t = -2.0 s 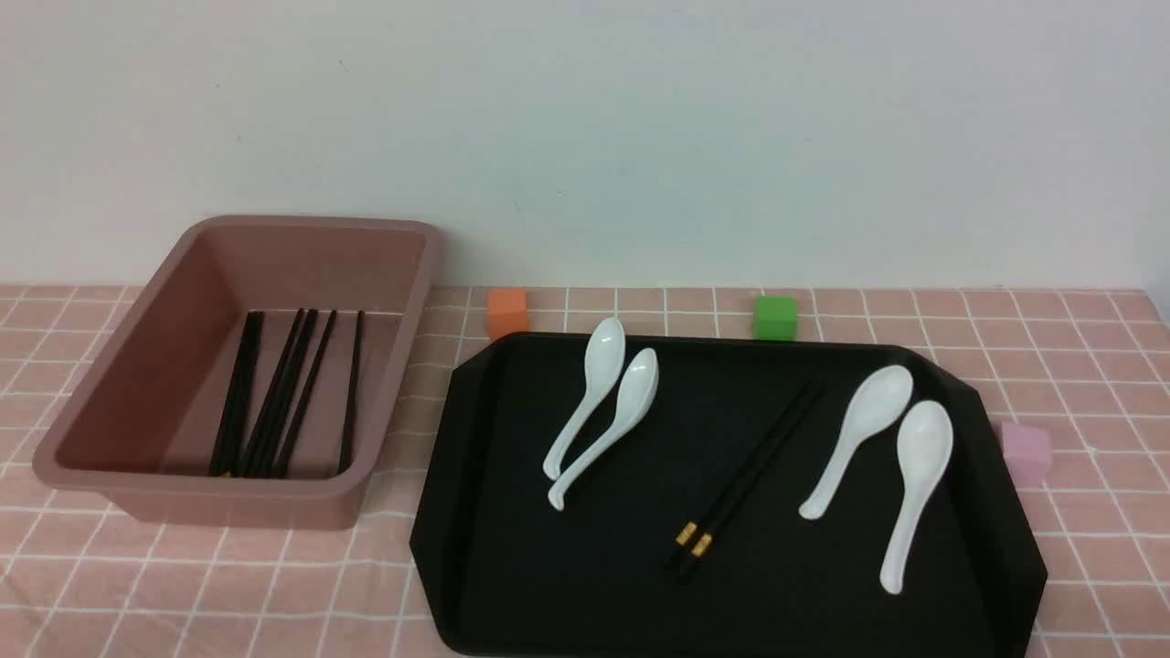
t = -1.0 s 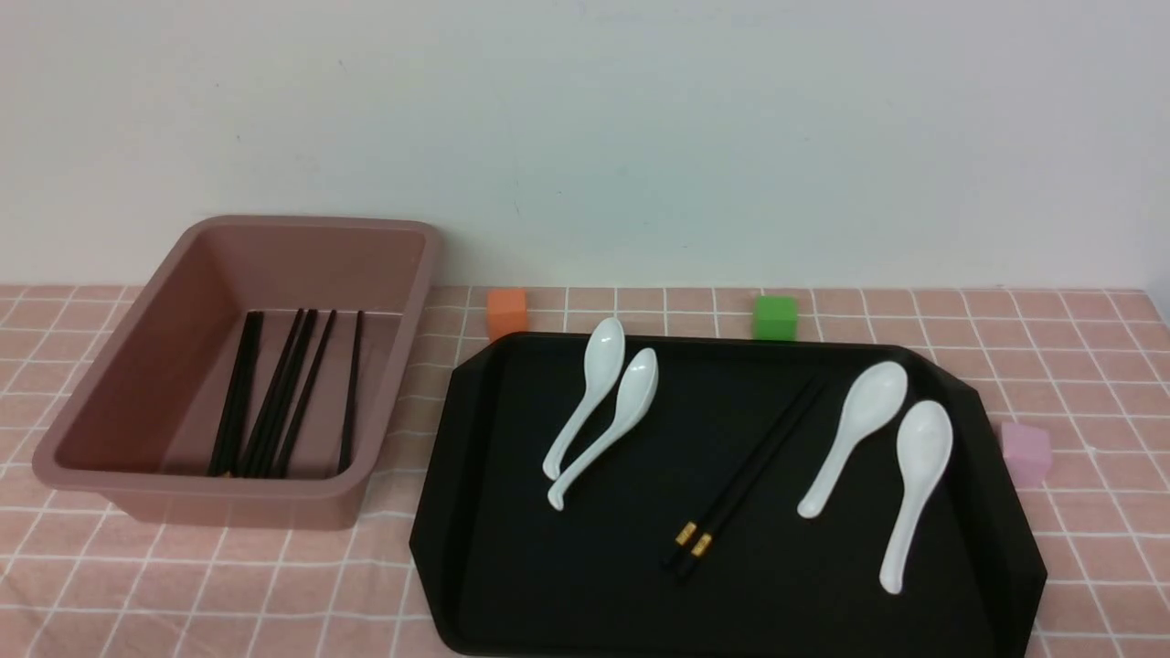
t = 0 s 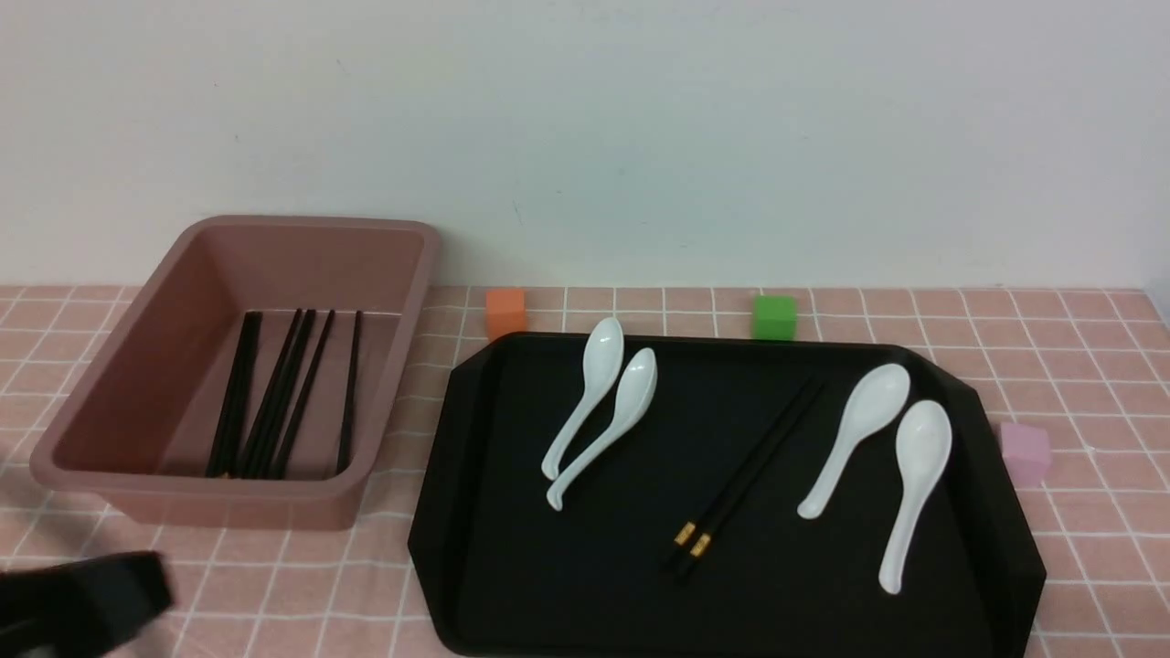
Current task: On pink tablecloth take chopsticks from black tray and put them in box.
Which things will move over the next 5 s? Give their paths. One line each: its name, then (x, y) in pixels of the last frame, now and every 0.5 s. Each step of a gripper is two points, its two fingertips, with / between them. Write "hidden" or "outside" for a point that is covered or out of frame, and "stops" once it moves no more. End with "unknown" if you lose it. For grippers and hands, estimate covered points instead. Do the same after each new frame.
pair of black chopsticks with gold bands: (744, 479) (744, 479) (744, 479) (743, 479) (743, 479) (742, 479) (731, 459) (688, 434) (515, 393) (343, 353) (284, 354)
robot's left gripper: (155, 582)/(155, 582) (396, 567)/(396, 567) (640, 561)/(645, 564) (666, 502)/(721, 530) (683, 514)/(732, 546) (686, 518)/(726, 545) (681, 525)/(697, 534) (670, 487)/(688, 496) (455, 385)/(475, 390) (232, 401)/(254, 400) (249, 391)/(271, 391)

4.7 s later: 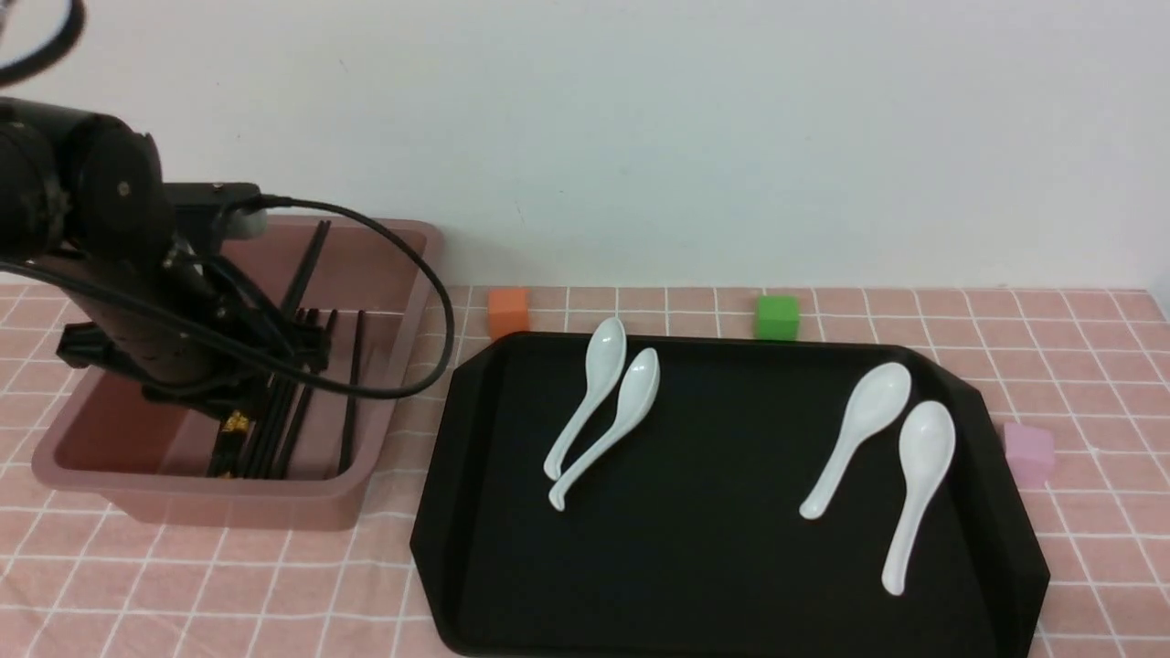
pair of black chopsticks with gold bands: (274, 336) (290, 366) (305, 395) stops
robot's left gripper: (243, 408)/(263, 407) (240, 388)/(281, 388) (211, 294)/(239, 291) (29, 334)/(29, 334) outside (6, 644)/(6, 644) outside outside stops

